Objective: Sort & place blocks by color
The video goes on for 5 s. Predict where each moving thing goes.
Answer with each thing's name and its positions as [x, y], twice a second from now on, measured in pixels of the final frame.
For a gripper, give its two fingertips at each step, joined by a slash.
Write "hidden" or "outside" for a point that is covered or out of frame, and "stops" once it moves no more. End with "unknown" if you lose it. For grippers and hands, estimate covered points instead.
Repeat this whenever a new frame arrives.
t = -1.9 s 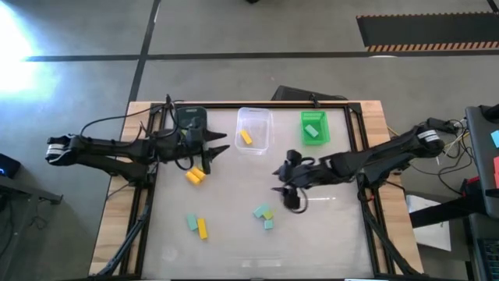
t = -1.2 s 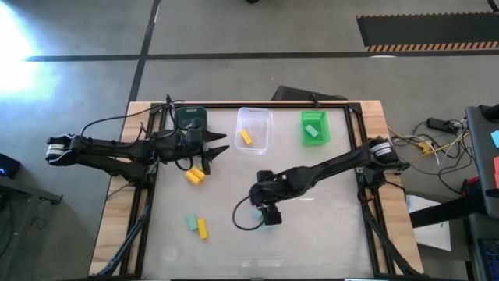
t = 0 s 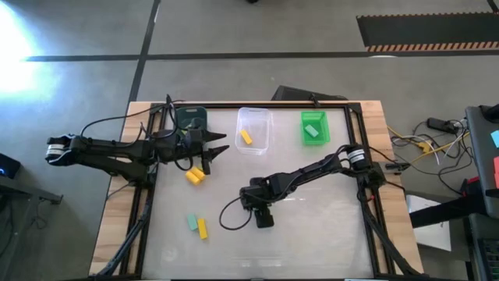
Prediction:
robot's left gripper: [226, 136]/[229, 145] [226, 135]/[229, 144] [226, 135]/[229, 144] [229, 140]/[231, 149] [247, 158]/[247, 168] [257, 168]/[256, 177] [260, 174]/[259, 184] [267, 173]/[265, 183] stops
robot's right gripper: [255, 211]/[254, 203] [254, 207]/[253, 201] [253, 195]/[252, 189] [249, 182]/[250, 175] [255, 175]/[256, 168] [256, 173]/[257, 166] [256, 174]/[257, 167] [255, 173]/[256, 166] [257, 176]/[257, 164] [260, 182]/[261, 167] [256, 176]/[257, 168]

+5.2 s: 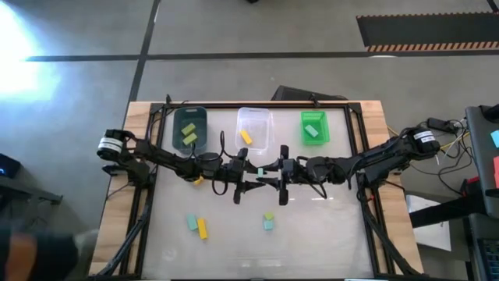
teal block: [260, 172] hidden hidden hidden [317, 127] [317, 127] hidden hidden hidden hidden hidden
robot's left gripper: [267, 175]/[266, 184] [265, 169]/[264, 184] [264, 166]/[263, 181] [264, 165]/[263, 180] [263, 166]/[263, 180] [220, 173]/[226, 184] [189, 171]/[198, 179] [190, 173]/[190, 186] [191, 174]/[191, 187] [192, 177]/[193, 188] [195, 183]/[195, 188]
robot's right gripper: [257, 175]/[257, 169] [270, 162]/[272, 156] [301, 128]/[305, 124] [311, 124]/[315, 121] [309, 125]/[316, 121] [306, 113]/[312, 109] [299, 116]/[303, 111] [294, 119]/[298, 115] [294, 121]/[297, 117] [294, 121]/[297, 117] [285, 139]/[287, 135]

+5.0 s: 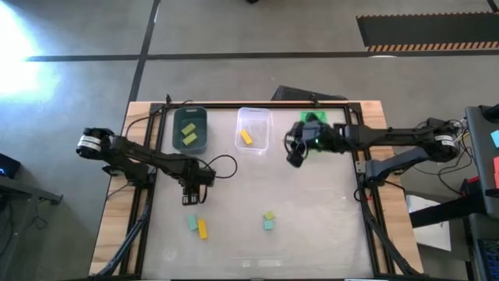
yellow cylinder: hidden hidden hidden [247, 168] [247, 160] [249, 148] hidden hidden hidden [258, 119] [258, 119]
robot's left gripper: [195, 183]/[195, 188] [236, 173]/[236, 180] [248, 170]/[248, 177] [249, 168]/[250, 174] [242, 159]/[244, 174] [222, 143]/[228, 157] [218, 143]/[224, 157] [218, 143]/[224, 157] [217, 150]/[223, 161] [212, 161]/[219, 172] [203, 206]/[206, 218]
robot's right gripper: [285, 139]/[287, 135] [258, 168]/[259, 157] [243, 178]/[243, 164] [242, 173]/[242, 166] [241, 171]/[241, 165] [250, 138]/[251, 132] [252, 119]/[253, 114] [249, 120]/[252, 112] [257, 126]/[259, 119] [264, 152]/[265, 146] [269, 156]/[270, 152]

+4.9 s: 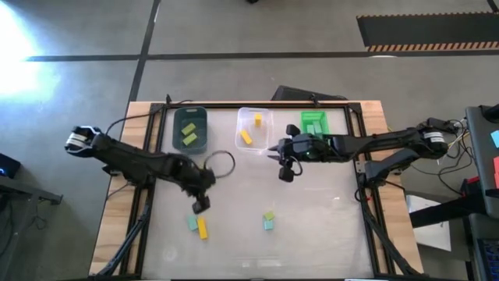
teal block: [192, 222] hidden hidden hidden hidden hidden [214, 200] [222, 158] [242, 153] [254, 158] [260, 161]
robot's left gripper: [206, 194]/[209, 205] [184, 219]/[184, 234] [190, 213]/[186, 227] [192, 211]/[186, 225] [194, 213]/[186, 226] [196, 217]/[191, 226] [208, 205]/[206, 211] [217, 151]/[219, 157] [243, 148]/[244, 155] [258, 161]/[259, 167] [264, 163]/[264, 170]
robot's right gripper: [268, 155]/[269, 150] [268, 157]/[269, 153] [267, 156]/[268, 153] [267, 157]/[268, 154] [265, 156]/[266, 153] [265, 157]/[265, 154] [265, 162]/[265, 159] [267, 166]/[267, 163] [271, 164]/[271, 161] [268, 173]/[267, 158] [265, 173]/[264, 156]

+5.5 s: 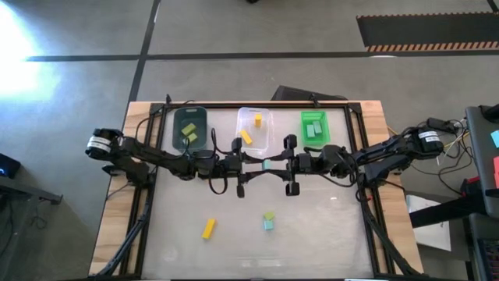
teal block: [267, 165] hidden hidden hidden hidden [314, 126] hidden hidden hidden hidden hidden
robot's left gripper: [266, 163]/[267, 170] [265, 161]/[266, 177] [252, 151]/[256, 165] [252, 150]/[256, 164] [252, 150]/[256, 164] [251, 152]/[256, 165] [223, 163]/[230, 174] [201, 172]/[209, 180] [198, 173]/[208, 182] [194, 169]/[206, 180] [193, 169]/[205, 179]
robot's right gripper: [264, 166]/[264, 160] [264, 165]/[264, 159] [295, 123]/[298, 119] [310, 119]/[314, 117] [309, 124]/[315, 119] [307, 118]/[311, 116] [298, 125]/[300, 124] [293, 130]/[294, 128] stops

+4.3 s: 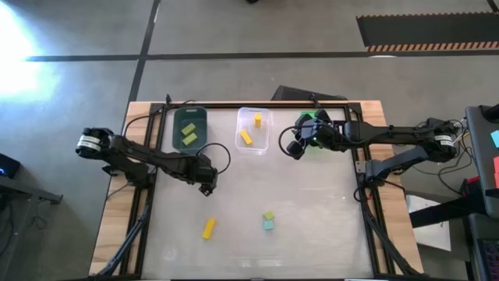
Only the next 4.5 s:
yellow cylinder: hidden hidden hidden [230, 182] [241, 173] [250, 152] [250, 131] [252, 131] [258, 131] [263, 130]
robot's left gripper: [195, 172]/[207, 183] [193, 168]/[205, 179] [195, 168]/[208, 178] [203, 171]/[212, 180] [247, 177]/[249, 191] [252, 139]/[256, 153] [249, 125]/[252, 138] [247, 127]/[251, 139] [248, 125]/[252, 139] [244, 146]/[247, 162]
robot's right gripper: [293, 131]/[294, 129] [293, 131]/[294, 129] [293, 131]/[294, 129] [290, 134]/[291, 132] [269, 176]/[268, 173] [278, 177]/[278, 173] [286, 177]/[286, 174] stops

